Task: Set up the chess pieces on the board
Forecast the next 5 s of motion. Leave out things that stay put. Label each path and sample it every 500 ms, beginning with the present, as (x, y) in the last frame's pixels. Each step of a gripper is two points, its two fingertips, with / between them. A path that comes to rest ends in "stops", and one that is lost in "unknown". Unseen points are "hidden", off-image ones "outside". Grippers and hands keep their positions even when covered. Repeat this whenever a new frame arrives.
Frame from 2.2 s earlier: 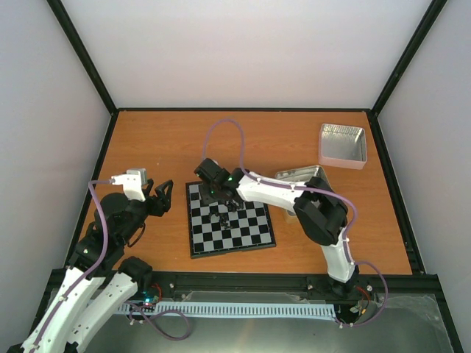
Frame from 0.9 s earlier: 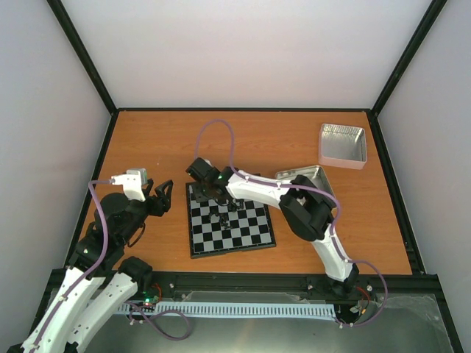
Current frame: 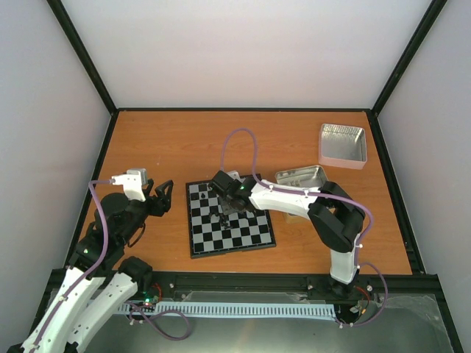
right gripper: (226, 208)/(233, 205) (227, 209)/(233, 206) (227, 208)/(231, 206) (218, 202)/(222, 200) (210, 196)/(215, 194) (207, 193)/(212, 190) stops

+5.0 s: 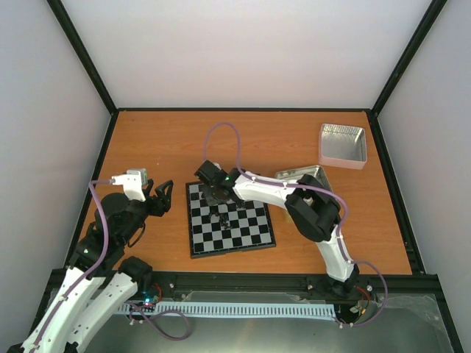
right gripper: (209, 193)/(213, 190) (210, 193)/(215, 191) (210, 193)/(216, 191) (210, 194)/(216, 192) (212, 198)/(217, 196) (214, 199)/(219, 197) (215, 197)/(220, 194) (217, 195)/(223, 193) (224, 204)/(231, 202) (221, 213)/(228, 210) (219, 219)/(226, 216)

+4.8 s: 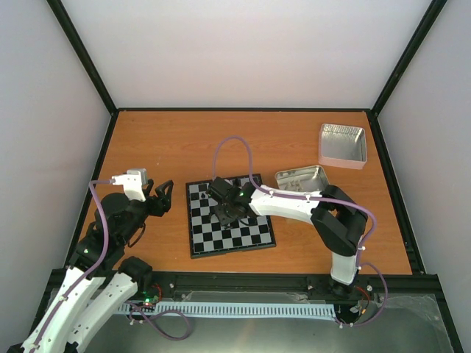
left gripper: (171, 181)/(152, 179) (171, 181)/(152, 179) (172, 181)/(152, 179) (172, 181)/(152, 179) (172, 181)/(152, 179) (172, 181)/(153, 180) (173, 181)/(153, 180) (173, 181)/(153, 180) (174, 181)/(154, 180) (175, 181)/(155, 180) (184, 185)/(166, 183)
right gripper: (219, 218)/(226, 215) (221, 220)/(225, 217) (222, 214)/(226, 212) (222, 203)/(227, 201) (223, 192)/(229, 189) (229, 194)/(235, 192) (236, 200)/(243, 198) (237, 204)/(244, 202) (236, 206)/(242, 203) (236, 206)/(241, 203) (234, 204)/(238, 201)

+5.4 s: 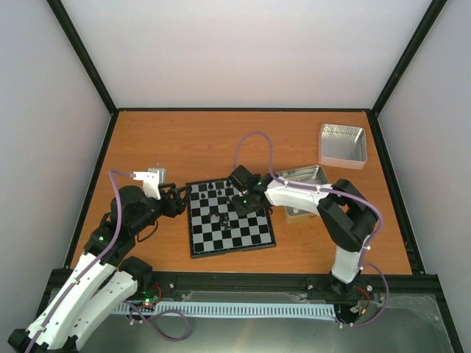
left gripper: (191, 188)/(174, 185) (191, 188)/(174, 185) (199, 191)/(185, 187) (215, 208)/(213, 199) (219, 206)/(217, 201) (219, 207)/(218, 202) (219, 207)/(218, 203) (220, 204)/(219, 200) stops
right gripper: (232, 202)/(236, 199) (235, 203)/(239, 200) (236, 204)/(240, 200) (219, 210)/(220, 204) (217, 209)/(218, 204) (217, 211)/(219, 204) (218, 213)/(220, 205) (216, 212)/(218, 203) stops

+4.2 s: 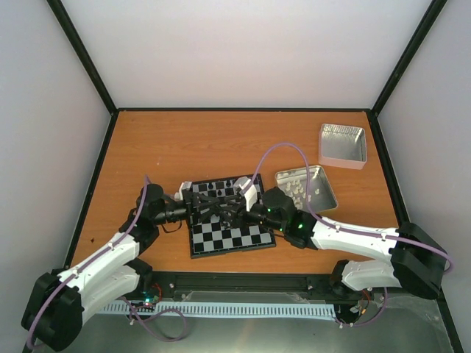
black chess piece: (219, 204) (219, 204) (219, 204) (221, 202) (242, 187) hidden hidden (247, 181) stops
left gripper: (220, 204)/(219, 199) (220, 204)/(219, 199) (219, 204)/(218, 198) (215, 205)/(211, 191) (191, 172)/(172, 171) (176, 172)/(156, 173) (175, 177)/(154, 177) stops
right gripper: (217, 210)/(219, 204) (217, 209)/(219, 203) (216, 208)/(219, 203) (219, 205)/(222, 200) (241, 188)/(244, 184) (241, 183)/(246, 181) (243, 182)/(248, 180) (244, 181)/(250, 180) (242, 180)/(251, 179) (250, 187)/(258, 185) (263, 202)/(271, 199)

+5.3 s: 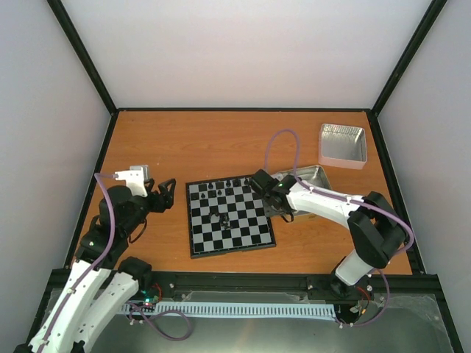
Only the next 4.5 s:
slim black chess piece: hidden hidden hidden hidden (217, 201) (215, 202) (213, 202) (213, 201) (213, 190) (211, 180)
left gripper: (174, 179)/(153, 179) (177, 179)/(155, 179) (177, 179)/(155, 179) (187, 182)/(168, 180) (206, 188)/(196, 184) (214, 197)/(211, 193) (214, 202)/(212, 198) (213, 200)/(212, 196) (213, 188)/(211, 182) (212, 179)/(210, 171)
right gripper: (270, 211)/(277, 207) (267, 213)/(273, 210) (271, 212)/(275, 209) (266, 205)/(270, 202) (232, 204)/(234, 200) (215, 205)/(216, 201) (211, 206)/(213, 201) (212, 209)/(219, 198) (216, 196)/(221, 187) (214, 187)/(214, 182)

